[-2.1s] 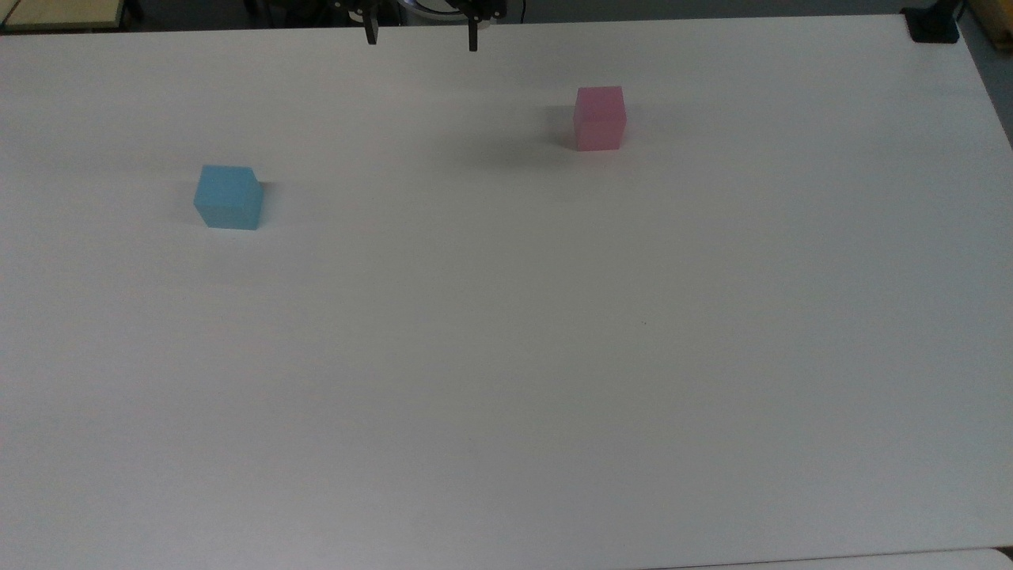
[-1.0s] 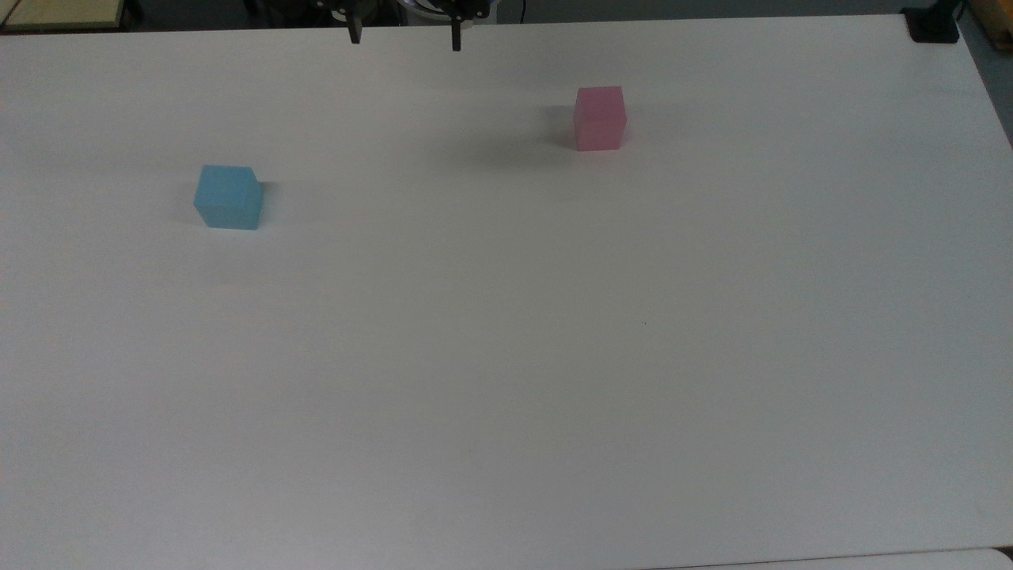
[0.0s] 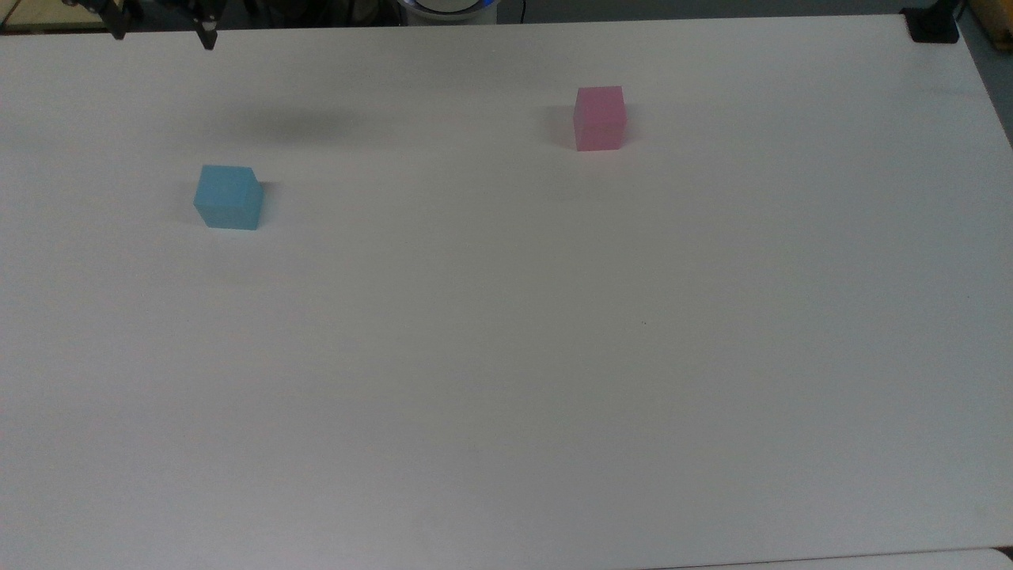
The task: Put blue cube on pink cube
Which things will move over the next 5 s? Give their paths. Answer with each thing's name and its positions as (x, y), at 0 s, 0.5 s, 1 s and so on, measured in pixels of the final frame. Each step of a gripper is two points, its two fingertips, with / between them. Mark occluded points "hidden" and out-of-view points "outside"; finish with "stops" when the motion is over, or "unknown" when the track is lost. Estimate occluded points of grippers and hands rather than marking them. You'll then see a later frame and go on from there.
blue cube: (230, 196) (230, 196) (230, 196) (230, 196) (230, 196) (217, 201) (149, 91) (193, 68) (401, 90) (576, 75) (635, 39)
black robot gripper: (119, 36)/(209, 47) (153, 129)/(231, 139) (180, 169)/(253, 179) (184, 187)/(255, 196) (195, 195)/(255, 204) (184, 192)/(241, 204) (109, 74)/(180, 100) (150, 52)/(229, 76) (363, 87)/(439, 97) (539, 81)/(614, 69) (601, 45)/(675, 28)

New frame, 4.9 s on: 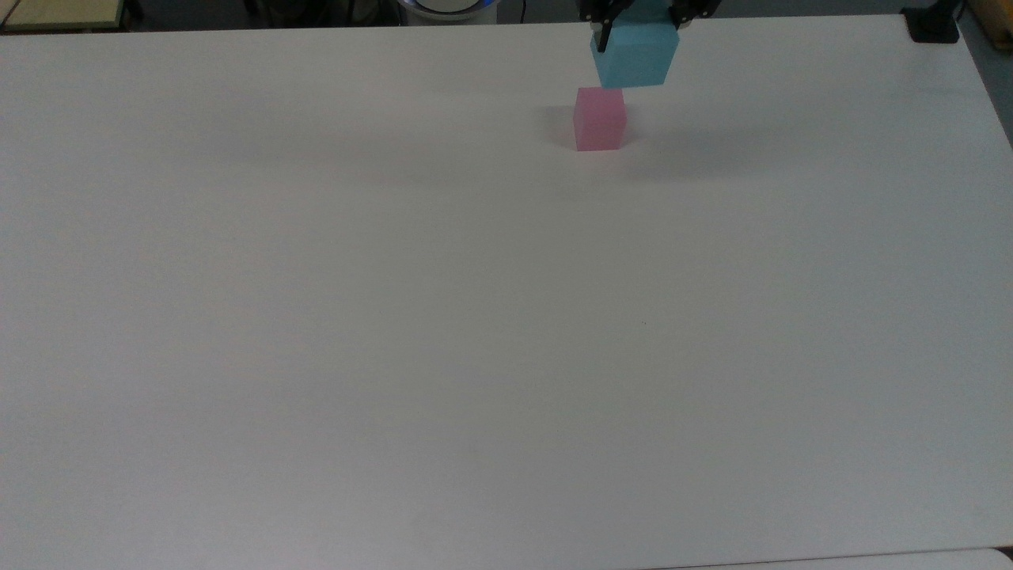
blue cube: (636, 44) (632, 24) (613, 37) (602, 53) (608, 67) (613, 72) (612, 80) stops
black robot gripper: (602, 51)/(676, 33) (598, 29)/(674, 11) (582, 41)/(648, 27) (574, 56)/(632, 46) (581, 70)/(637, 62) (586, 76)/(642, 68) (586, 84)/(640, 76) (581, 87)/(642, 85) (578, 75)/(649, 76) outside outside

